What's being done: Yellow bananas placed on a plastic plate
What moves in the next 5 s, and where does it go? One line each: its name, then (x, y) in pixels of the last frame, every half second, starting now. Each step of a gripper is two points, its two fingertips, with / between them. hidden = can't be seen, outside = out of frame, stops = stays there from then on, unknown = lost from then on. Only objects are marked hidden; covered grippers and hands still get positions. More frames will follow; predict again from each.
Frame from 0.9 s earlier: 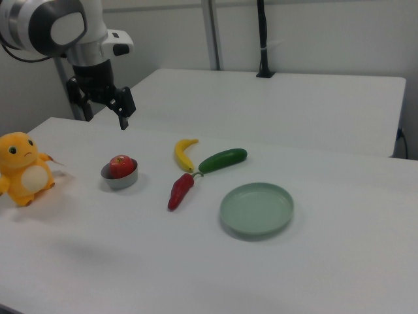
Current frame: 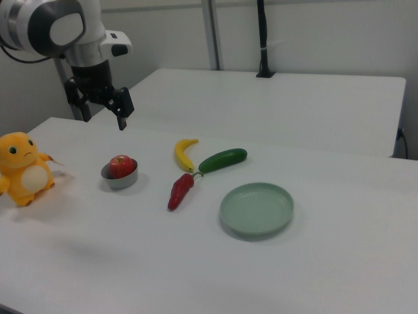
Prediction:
yellow banana: (183, 154) (183, 154) (183, 154) (183, 154) (183, 154) (183, 154) (185, 153) (187, 151) (190, 149) (186, 115) (198, 115)
gripper: (122, 128)/(90, 120) (146, 117)/(115, 111) (170, 109)/(142, 105) (186, 123)/(161, 122) (191, 142)/(168, 142) (192, 154)/(169, 154) (190, 159)/(168, 159) (187, 161)/(174, 161) (185, 159)/(178, 160) (180, 124)/(172, 124) (185, 100)/(177, 100)

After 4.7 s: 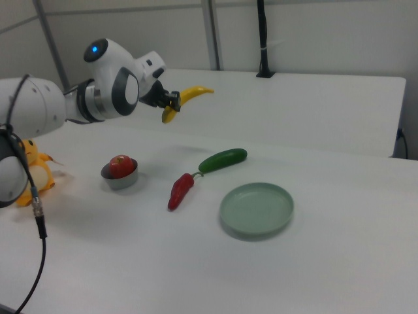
yellow banana: (184, 100) (207, 124) (229, 149) (252, 173) (256, 189) (255, 196) stops
gripper: (178, 110)/(170, 110) (193, 103)/(185, 103) (221, 139)/(212, 138) (241, 181)/(232, 179) (247, 197)/(238, 195) (251, 198)/(233, 194) (255, 183)/(229, 176) (225, 143)/(200, 134) (172, 123)/(149, 111) (115, 117)/(94, 107) (86, 135)/(63, 127)

